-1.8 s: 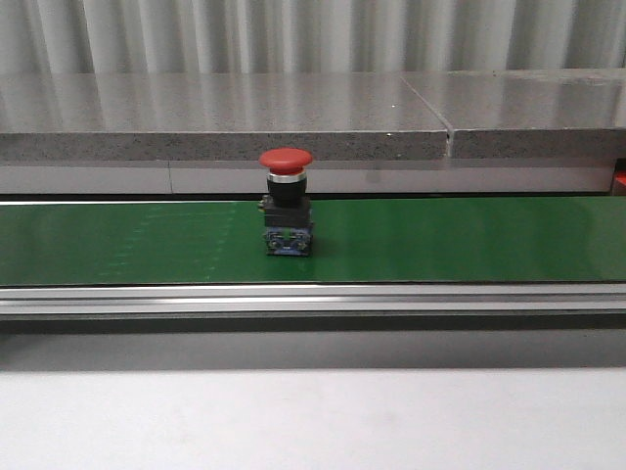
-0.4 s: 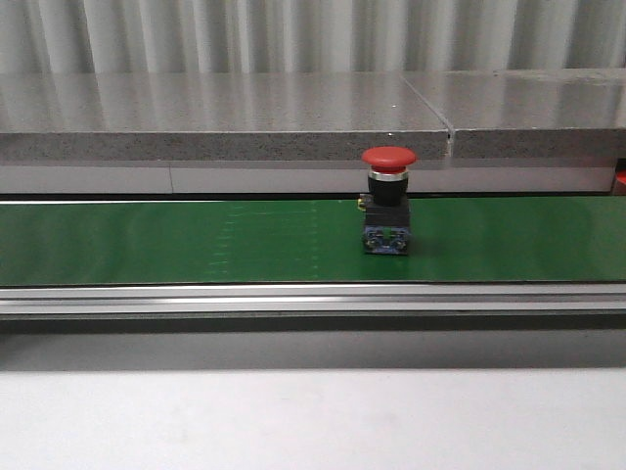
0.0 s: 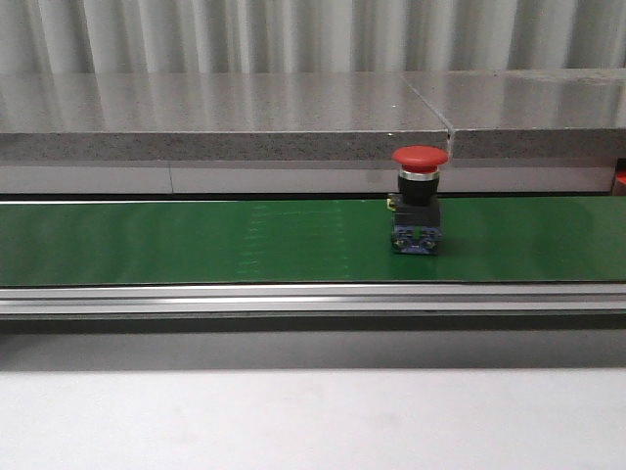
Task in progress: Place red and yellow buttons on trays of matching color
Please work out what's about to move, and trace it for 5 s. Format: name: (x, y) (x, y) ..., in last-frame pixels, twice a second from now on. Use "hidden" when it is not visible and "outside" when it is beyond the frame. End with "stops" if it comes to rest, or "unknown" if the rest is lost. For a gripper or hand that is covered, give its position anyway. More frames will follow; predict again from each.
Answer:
red mushroom push button: (418, 201) (454, 200) (491, 200) (529, 199) (564, 199) (597, 199) (616, 200) hidden hidden hidden hidden

